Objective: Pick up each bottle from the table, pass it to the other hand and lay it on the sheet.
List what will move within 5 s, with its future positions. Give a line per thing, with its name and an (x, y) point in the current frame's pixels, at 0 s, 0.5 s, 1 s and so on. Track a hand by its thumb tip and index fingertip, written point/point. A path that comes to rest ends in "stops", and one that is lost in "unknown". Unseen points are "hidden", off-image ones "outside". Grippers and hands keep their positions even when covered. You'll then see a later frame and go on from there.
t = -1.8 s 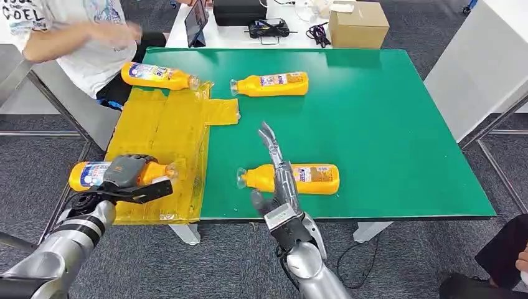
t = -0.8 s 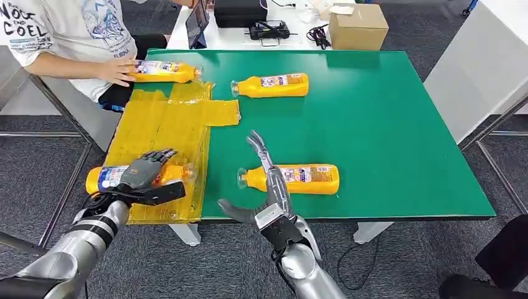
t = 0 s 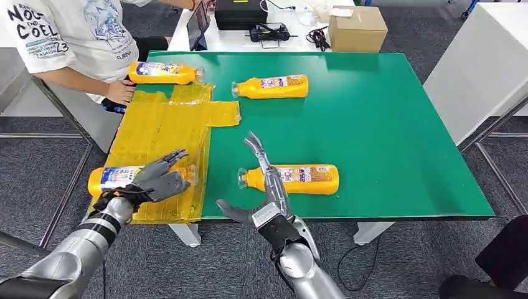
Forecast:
orange detergent bottle: (139, 179) (139, 179) (142, 176) (158, 102) (159, 86) stops
left robot hand: (190, 183)/(188, 153) (191, 175)/(191, 149) (125, 124)/(89, 107) (109, 134)/(86, 125) (120, 142)/(98, 132) (171, 150)/(142, 130) (193, 159)/(160, 130) (196, 162)/(165, 131) (198, 165)/(169, 132) (200, 165)/(171, 133) (202, 166)/(173, 134)
right robot hand: (218, 202)/(245, 139) (218, 201)/(244, 139) (229, 196)/(255, 138) (275, 179)/(303, 130) (291, 182)/(310, 135) (284, 189)/(286, 144) (282, 179)/(278, 138) (292, 181)/(286, 144) (300, 185)/(291, 149) (304, 192)/(293, 155) (308, 199)/(295, 161)
person's right hand: (132, 82)/(135, 88) (124, 111)/(120, 127) (104, 172)/(101, 192) (131, 89)/(136, 100) (152, 62)/(161, 76) (212, 51)/(218, 61) (256, 75)/(255, 89) (260, 76)/(258, 90) (262, 76)/(260, 90) stops

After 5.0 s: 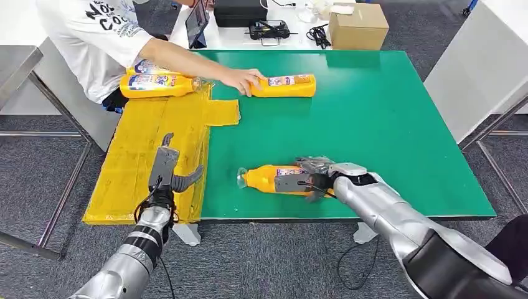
orange detergent bottle: (290, 180) (286, 154) (295, 128) (308, 148) (287, 161) (252, 168) (227, 178) (211, 185) (210, 187) (208, 186) (201, 179)
orange detergent bottle: (279, 86) (279, 86) (284, 101) (291, 157) (294, 175) stops
left robot hand: (202, 166)/(173, 134) (199, 170)/(170, 138) (194, 177)/(163, 146) (207, 175)/(196, 138) (211, 176)/(202, 132) (218, 182)/(212, 131) (220, 190)/(218, 136) (222, 197)/(223, 143) (223, 201)/(228, 155) (223, 201)/(223, 162) (215, 187)/(209, 152)
right robot hand: (308, 199)/(295, 161) (299, 176)/(300, 144) (299, 157)/(318, 124) (302, 176)/(328, 142) (284, 189)/(307, 155) (254, 199)/(271, 162) (231, 209)/(246, 170) (217, 215)/(230, 176) (215, 217)/(229, 177) (213, 217)/(226, 177) (216, 211)/(225, 166)
person's right hand: (264, 78)/(261, 89) (264, 78)/(261, 89) (262, 89)/(261, 104) (267, 148)/(266, 163) (268, 163)/(265, 178) (255, 121)/(248, 134) outside outside (134, 24)/(139, 32) stops

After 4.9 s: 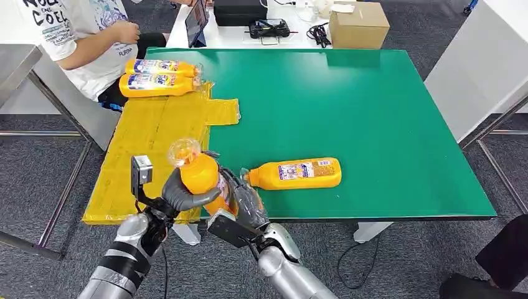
orange detergent bottle: (205, 182) (183, 168) (160, 154) (150, 131) (153, 138) (151, 154) (144, 164) (147, 170) (149, 173) (150, 173) (152, 158)
left robot hand: (219, 191)/(216, 154) (199, 171)/(182, 144) (179, 152)/(149, 134) (172, 144)/(164, 116) (174, 154)/(184, 125) (171, 167)/(180, 142) (167, 176)/(175, 151) (176, 187)/(181, 151) (182, 183)/(184, 149) (178, 160)/(166, 129) (174, 151)/(150, 119)
right robot hand: (213, 215)/(222, 169) (226, 195)/(235, 152) (240, 176)/(249, 134) (260, 165)/(268, 111) (268, 162)/(272, 105) (261, 166)/(263, 110) (249, 171)/(253, 116) (230, 175)/(247, 119) (216, 179)/(242, 119) (212, 182)/(237, 121) (225, 176)/(248, 125)
person's right hand: (134, 26)/(139, 33) (133, 27)/(138, 34) (132, 28)/(136, 35) (132, 29)/(137, 36) (133, 29)/(137, 36) (134, 29)/(138, 36) (135, 29)/(140, 37) (136, 30)/(141, 38) (125, 22)/(132, 30) (121, 53)/(125, 63) (124, 79)/(125, 90)

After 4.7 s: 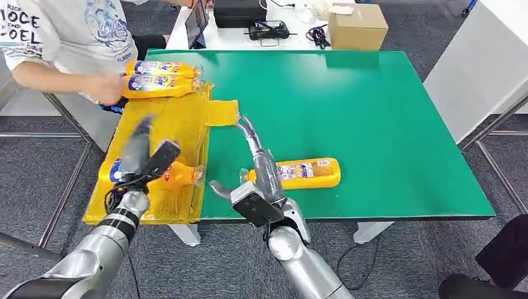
orange detergent bottle: (150, 173) (153, 147) (157, 121) (159, 100) stops
orange detergent bottle: (293, 174) (293, 174) (293, 174) (293, 174) (293, 174) (293, 174) (293, 174) (293, 175) (292, 177) (289, 167) (279, 140)
left robot hand: (173, 149)/(153, 116) (174, 152)/(148, 121) (175, 156)/(142, 126) (178, 158)/(141, 129) (189, 157)/(156, 123) (194, 157)/(161, 125) (197, 158)/(165, 125) (199, 158)/(168, 125) (201, 159)/(170, 126) (200, 160)/(168, 128) (197, 167)/(164, 135)
right robot hand: (211, 183)/(236, 123) (234, 172)/(256, 126) (258, 161)/(275, 128) (279, 158)/(290, 133) (291, 186)/(282, 145) (308, 185)/(296, 145) (310, 191)/(296, 151) (305, 198)/(291, 158) (302, 199)/(288, 160) (298, 187)/(288, 152) (285, 168)/(285, 124)

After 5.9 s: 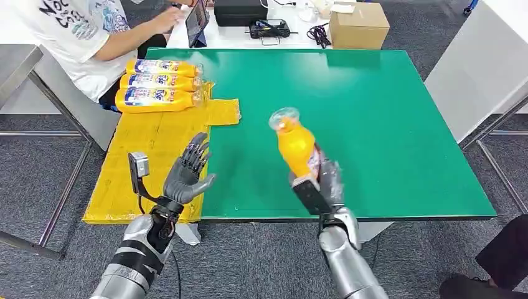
orange detergent bottle: (304, 155) (246, 173) (220, 173) (211, 179) (211, 183) (207, 180) (188, 160) (162, 142) (150, 126) (165, 141) (158, 145)
left robot hand: (214, 175)/(205, 134) (227, 184)/(216, 142) (231, 197)/(230, 139) (221, 201)/(221, 144) (219, 204)/(221, 154) (217, 196)/(216, 152) (203, 159)/(184, 128) (181, 144)/(153, 113) (169, 136)/(155, 97) (182, 155)/(195, 125) (177, 159)/(189, 130)
right robot hand: (293, 177)/(316, 146) (248, 199)/(260, 164) (226, 202)/(236, 164) (216, 204)/(227, 167) (214, 206)/(225, 170) (215, 205)/(226, 167) (227, 193)/(240, 144) (249, 167)/(266, 118) (271, 150)/(291, 91) (252, 154)/(262, 93) (245, 158)/(254, 98)
person's right hand: (177, 12)/(185, 12) (182, 26)/(191, 26) (181, 24)/(189, 23) (159, 36)/(164, 43) (120, 88)/(122, 98) (120, 89)/(123, 98) (120, 81)/(123, 90) (118, 42)/(123, 51) (114, 23)/(119, 29) (111, 23)/(117, 30) (119, 20)/(125, 27)

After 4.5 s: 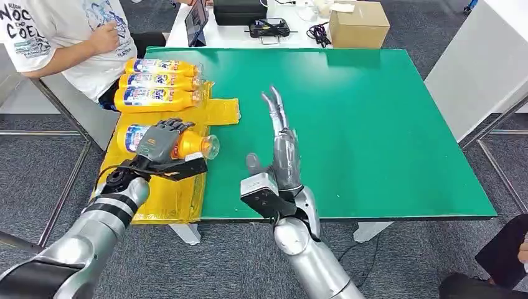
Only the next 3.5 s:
orange detergent bottle: (165, 141) (158, 145) (149, 154) (140, 163) (131, 172) (134, 173) stops
left robot hand: (182, 155)/(195, 125) (177, 159)/(189, 130) (169, 169)/(181, 136) (162, 179)/(173, 143) (155, 189)/(165, 149) (165, 187)/(169, 148) (174, 171)/(174, 139) (168, 132)/(168, 111)
right robot hand: (252, 154)/(262, 93) (245, 158)/(254, 98) (238, 161)/(245, 104) (231, 165)/(235, 110) (224, 168)/(226, 116) (223, 167)/(225, 116) (209, 172)/(223, 116) (198, 178)/(223, 119)
person's right hand: (111, 23)/(117, 30) (119, 20)/(125, 27) (124, 20)/(130, 27) (129, 19)/(136, 27) (134, 19)/(141, 27) (167, 27)/(176, 31) (183, 31)/(194, 33) (183, 31)/(194, 33)

